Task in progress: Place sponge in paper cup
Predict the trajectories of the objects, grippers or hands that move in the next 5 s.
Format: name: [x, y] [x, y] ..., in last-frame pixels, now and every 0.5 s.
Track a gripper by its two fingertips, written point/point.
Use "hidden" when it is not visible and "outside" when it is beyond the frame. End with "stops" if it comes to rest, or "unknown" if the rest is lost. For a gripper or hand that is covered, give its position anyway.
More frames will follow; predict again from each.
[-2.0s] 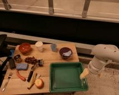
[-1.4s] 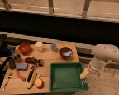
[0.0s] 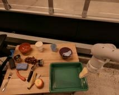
robot's right gripper: [82, 76]/[98, 76] [71, 71]/[86, 69] [57, 65]/[71, 61] [47, 66]/[60, 59] [49, 66]/[63, 60] [42, 63]/[56, 57] [30, 61]/[44, 56] [25, 61]/[39, 57] [25, 62]/[39, 60] [20, 64]/[35, 62] [17, 65]/[31, 64]

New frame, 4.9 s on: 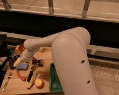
blue sponge: [22, 67] [22, 67] [22, 67] [22, 67] [22, 67] [22, 67] [22, 67] [22, 67] [19, 68] [16, 68] [17, 68]
robot's right gripper: [17, 65]/[31, 64] [17, 65]/[31, 64] [14, 68]/[29, 66] [13, 67]/[27, 65] [14, 66]/[28, 65] [16, 66]/[29, 65] [17, 66]/[30, 65] [16, 66]/[29, 66] [17, 67]/[27, 67] [22, 68]/[24, 68] [22, 67]/[22, 67]

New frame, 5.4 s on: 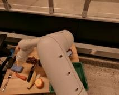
blue sponge: [17, 68] [17, 68] [17, 68] [17, 68] [17, 68] [17, 69] [14, 69] [13, 70] [11, 69] [10, 65] [12, 57]
robot's right gripper: [18, 65]/[22, 64] [14, 68]/[25, 66] [13, 68]/[25, 66] [13, 68]/[24, 66] [13, 68]/[24, 66] [14, 69]/[25, 66] [16, 69]/[22, 68] [20, 69]/[20, 68] [18, 67]/[19, 67] [17, 63]/[18, 63] [18, 54]/[19, 54]

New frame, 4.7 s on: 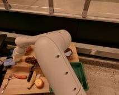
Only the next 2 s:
blue sponge: [10, 62] [14, 54] [14, 54] [22, 50] [28, 47]
robot's right gripper: [16, 60]/[17, 60] [21, 52]/[22, 52] [20, 52]/[21, 52] [28, 48]/[29, 48] [37, 46]/[38, 46]

